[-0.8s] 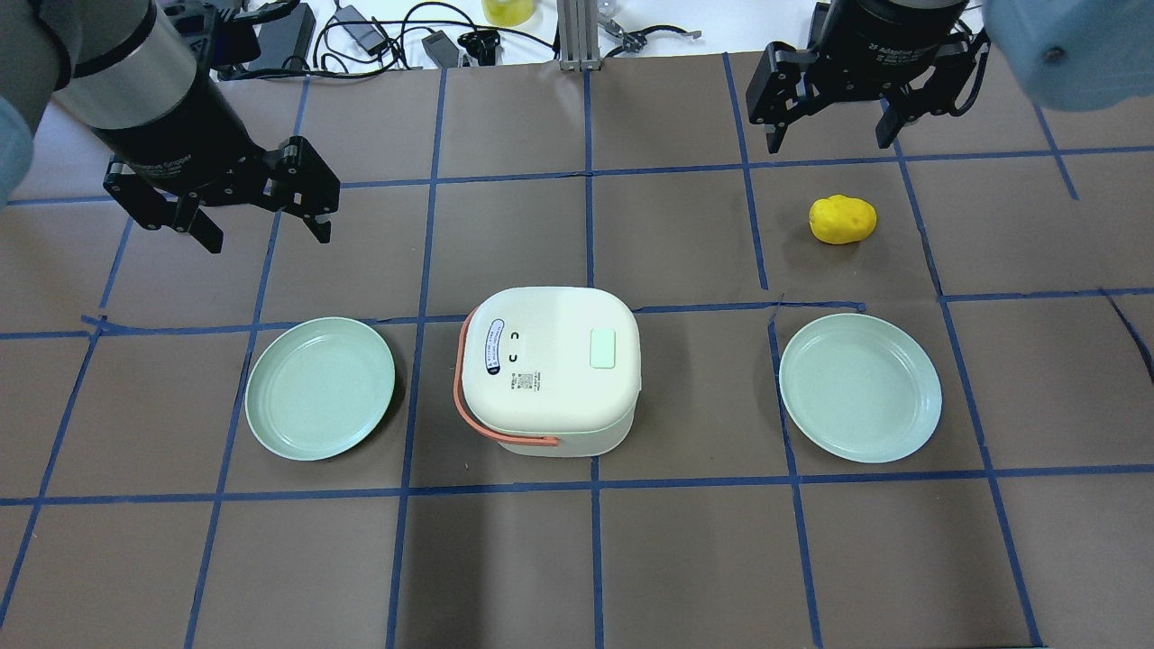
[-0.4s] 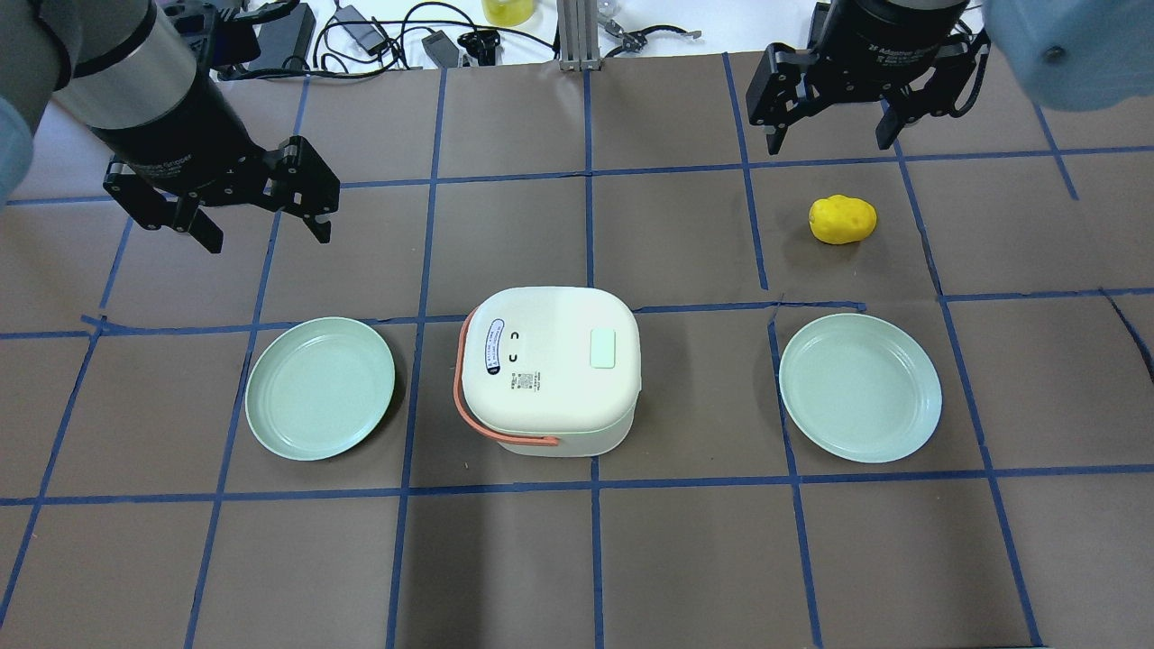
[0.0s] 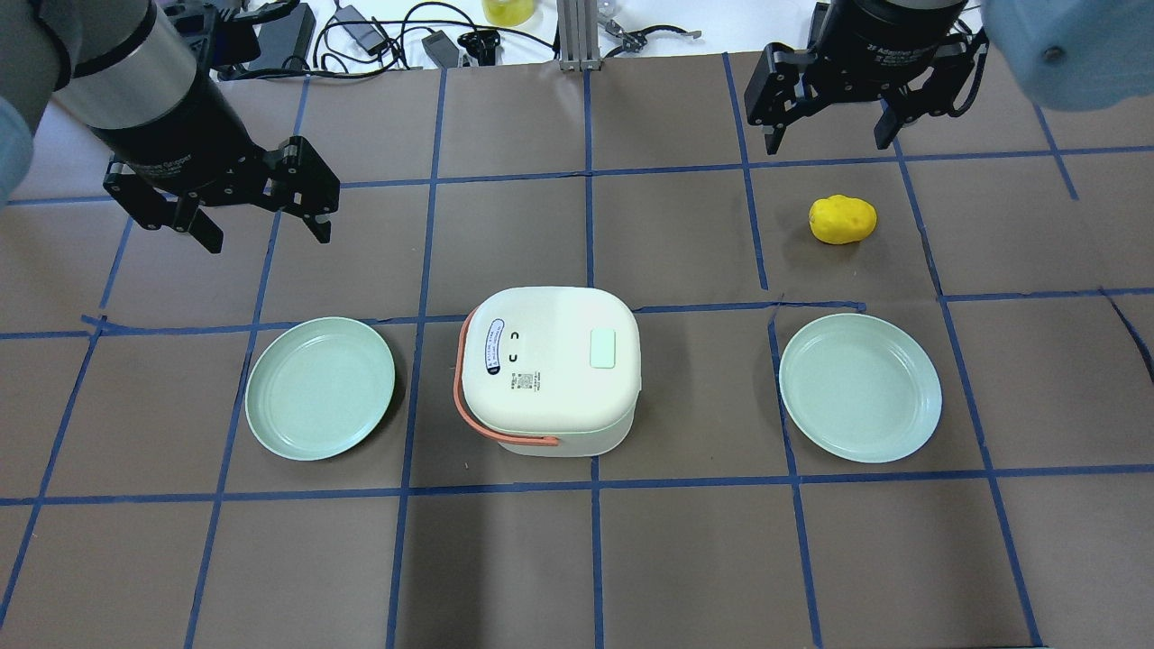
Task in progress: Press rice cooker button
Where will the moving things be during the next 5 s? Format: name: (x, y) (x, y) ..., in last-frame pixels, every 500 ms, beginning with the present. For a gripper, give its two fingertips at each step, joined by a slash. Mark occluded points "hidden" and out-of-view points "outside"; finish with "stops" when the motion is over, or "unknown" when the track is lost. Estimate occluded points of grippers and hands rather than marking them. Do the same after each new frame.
white rice cooker: (550, 370) (550, 370) (550, 370) (550, 370) (550, 370) (551, 370) (552, 369) (551, 365) (547, 354) (537, 350) (537, 350)
robot's right gripper: (775, 144)/(876, 140) (759, 152)/(852, 149) (720, 221)/(732, 221) (647, 302)/(648, 302) (615, 330)/(615, 330) (604, 338)/(605, 338) (606, 346)/(608, 346) (596, 316)/(631, 315) (629, 217)/(720, 217) (723, 127)/(820, 125) (771, 104)/(871, 100)

